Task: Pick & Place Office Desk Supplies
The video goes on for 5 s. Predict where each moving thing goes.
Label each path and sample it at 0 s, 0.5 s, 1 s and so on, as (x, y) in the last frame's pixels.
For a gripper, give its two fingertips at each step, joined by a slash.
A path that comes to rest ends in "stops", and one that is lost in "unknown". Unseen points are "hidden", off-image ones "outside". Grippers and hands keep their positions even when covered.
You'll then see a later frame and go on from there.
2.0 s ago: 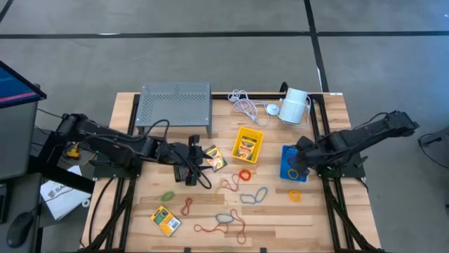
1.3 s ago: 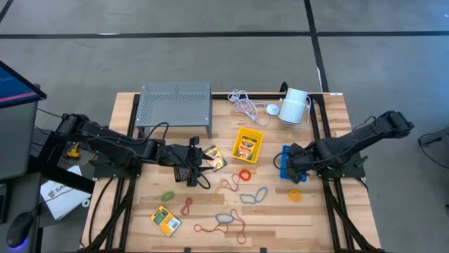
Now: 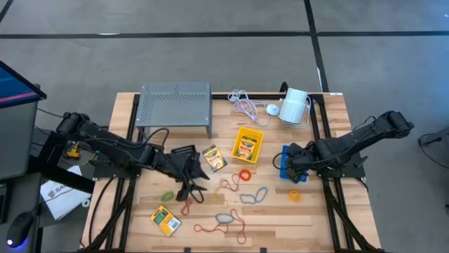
red rubber band: (187, 206) (187, 206) hidden hidden hidden hidden hidden hidden hidden (186, 165) (187, 164)
robot's left gripper: (209, 181)/(206, 191) (195, 202)/(194, 209) (190, 206)/(192, 212) (184, 204)/(189, 209) (182, 205)/(186, 210) (183, 207)/(183, 208) (188, 213)/(188, 213) (196, 203)/(196, 203) (189, 174)/(189, 174) (183, 162)/(183, 162) (182, 161)/(182, 161)
robot's right gripper: (292, 167)/(297, 160) (288, 166)/(292, 160) (285, 165)/(288, 159) (286, 163)/(288, 157) (286, 162)/(288, 157) (286, 162)/(288, 157) (286, 162)/(288, 157) (286, 162)/(288, 157) (285, 162)/(287, 157) (283, 163)/(285, 157) (278, 157)/(281, 152)

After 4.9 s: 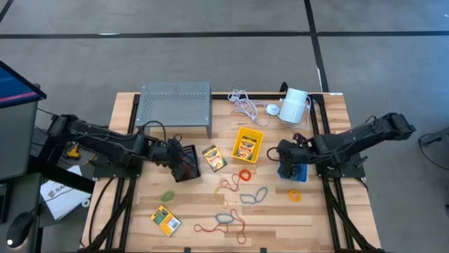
robot's left gripper: (182, 162)/(182, 162) (184, 163)/(184, 163) (187, 165)/(187, 165) (186, 165)/(187, 169) (184, 156)/(189, 163) (182, 159)/(185, 165) (182, 168)/(184, 175) (181, 165)/(183, 172) (170, 188)/(171, 194) (163, 195)/(165, 201) (165, 190)/(167, 195)

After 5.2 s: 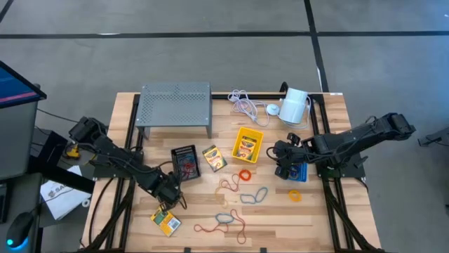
green hair tie: hidden hidden hidden hidden hidden (169, 190) (184, 174) (203, 158) (218, 148) (224, 144) (224, 145)
robot's left gripper: (164, 190)/(166, 195) (163, 191)/(165, 196) (164, 192)/(166, 195) (164, 195)/(164, 196) (162, 196)/(162, 197) (165, 194)/(165, 194) (187, 174)/(187, 174) (211, 148)/(211, 148) (226, 142)/(226, 142) stops
robot's right gripper: (273, 159)/(275, 154) (273, 159)/(275, 154) (273, 159)/(275, 154) (273, 159)/(275, 154) (273, 159)/(275, 154) (272, 158)/(274, 153) (264, 156)/(265, 150) (263, 150)/(264, 144) (251, 145)/(252, 139) (233, 143)/(237, 133) (224, 151)/(226, 141)

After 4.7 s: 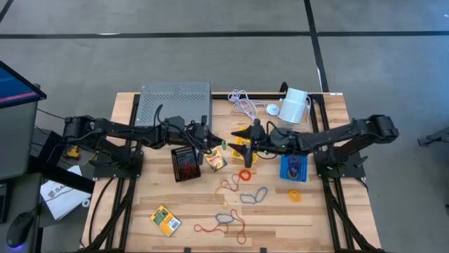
green hair tie: (224, 145) (224, 145) (224, 142) (223, 141) (222, 141) (222, 139) (221, 142) (235, 136) (260, 142) (284, 147) (291, 155)
robot's left gripper: (225, 142)/(225, 142) (225, 142)/(225, 142) (225, 141)/(225, 142) (225, 141)/(225, 141) (225, 142)/(225, 142) (225, 139)/(225, 145) (226, 136)/(225, 146) (219, 138)/(218, 147) (214, 137)/(213, 146) (211, 131)/(210, 140) (209, 134)/(208, 143)
robot's right gripper: (228, 145)/(231, 135) (223, 152)/(225, 142) (222, 146)/(225, 137) (224, 139)/(225, 135) (224, 138)/(224, 137) (224, 139)/(224, 139) (225, 143)/(225, 143) (240, 137)/(240, 137) (273, 135)/(273, 135) (291, 146)/(291, 146) (295, 156)/(295, 156)

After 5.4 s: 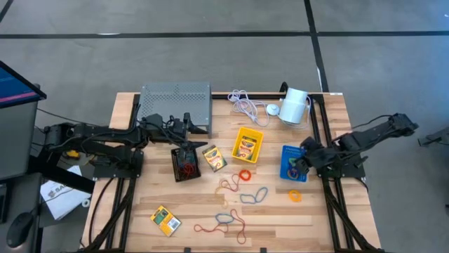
robot's right gripper: (295, 161)/(295, 161) (294, 165)/(297, 162) (291, 164)/(295, 159) (288, 186)/(289, 183) (293, 197)/(295, 194) (294, 204)/(296, 201) (294, 202)/(296, 198) (293, 199)/(294, 195) stops

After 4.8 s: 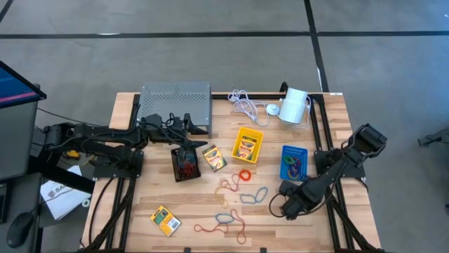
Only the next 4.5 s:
yellow-orange hair tie: hidden hidden (295, 169) (294, 161) (291, 157) (291, 156) (291, 155) (290, 159) (288, 163) (287, 168)
robot's right gripper: (295, 197)/(295, 197) (291, 191)/(291, 191) (293, 171)/(293, 171) (289, 161)/(289, 161) (287, 158)/(287, 158) (287, 156)/(287, 156) (288, 158)/(288, 158) (289, 160)/(290, 159) (290, 161)/(294, 157) (285, 164)/(288, 161)

